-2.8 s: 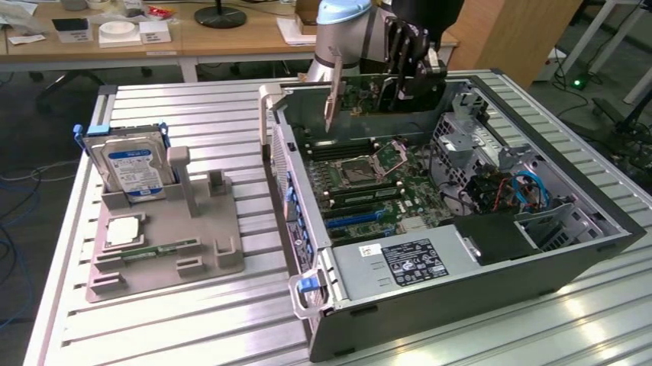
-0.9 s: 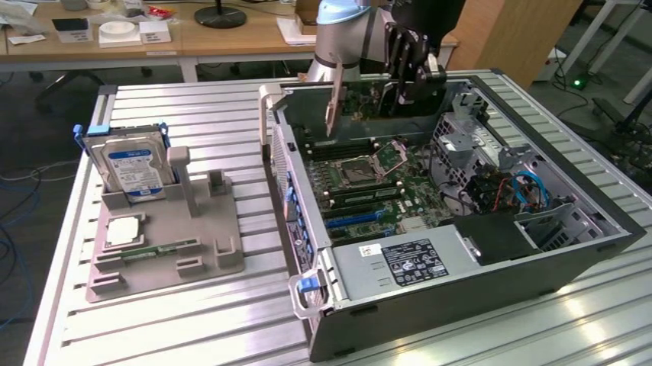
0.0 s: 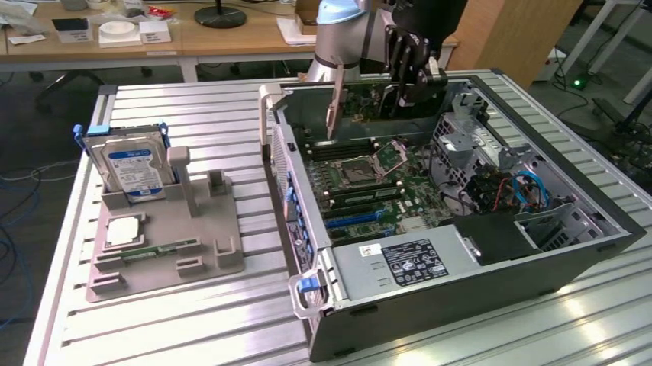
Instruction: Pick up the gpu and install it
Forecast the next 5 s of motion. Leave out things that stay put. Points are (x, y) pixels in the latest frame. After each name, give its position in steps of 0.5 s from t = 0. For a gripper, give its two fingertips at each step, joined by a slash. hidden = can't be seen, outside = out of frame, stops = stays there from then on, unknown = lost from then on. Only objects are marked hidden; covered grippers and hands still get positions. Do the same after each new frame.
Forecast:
graphics card: (386, 101) (385, 102) (384, 103) (383, 104) (383, 106) (383, 107) (383, 110) (382, 114) (381, 118) (380, 122) (379, 128)
gripper: (392, 108)/(397, 117) (392, 110)/(396, 118) (390, 111)/(395, 119) (389, 112)/(393, 121) (389, 114)/(394, 123) (390, 116)/(395, 124) (391, 118)/(396, 126) (390, 120)/(395, 129) (389, 124)/(394, 132) (388, 127)/(392, 136) (387, 132)/(391, 141)

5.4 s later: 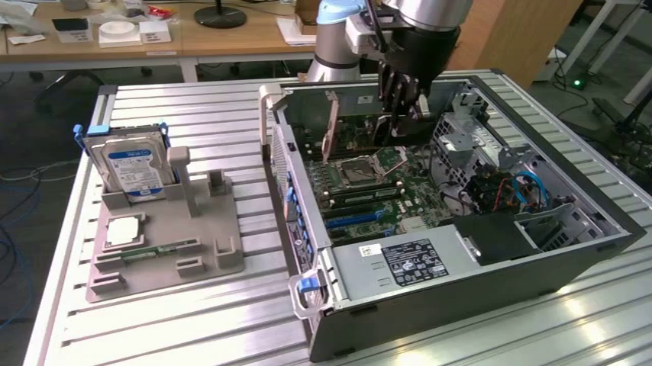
graphics card: (379, 132) (378, 136) (377, 140) (376, 143) (376, 146) (375, 150) (374, 156) (372, 163) (370, 170) (370, 174) (370, 176)
gripper: (385, 136)/(390, 144) (384, 140)/(388, 149) (383, 145)/(387, 153) (381, 149)/(385, 158) (381, 150)/(385, 158) (379, 153)/(383, 161) (383, 162)/(387, 171) (377, 167)/(381, 176) (378, 175)/(382, 184) (377, 179)/(381, 189) (376, 181)/(380, 190)

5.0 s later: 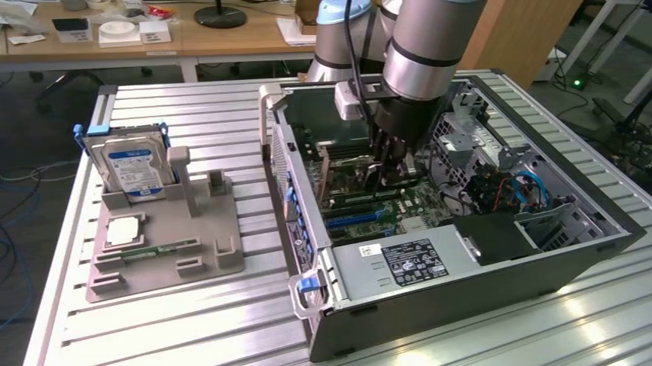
graphics card: (370, 176) (368, 180) (367, 183) (365, 187) (365, 190) (364, 192) (363, 194) (362, 196) (361, 198) stops
gripper: (376, 181)/(380, 190) (374, 184)/(378, 193) (373, 188)/(376, 197) (370, 192)/(374, 201) (370, 192)/(374, 201) (370, 194)/(373, 203) (367, 195)/(371, 204) (366, 197)/(369, 207) stops

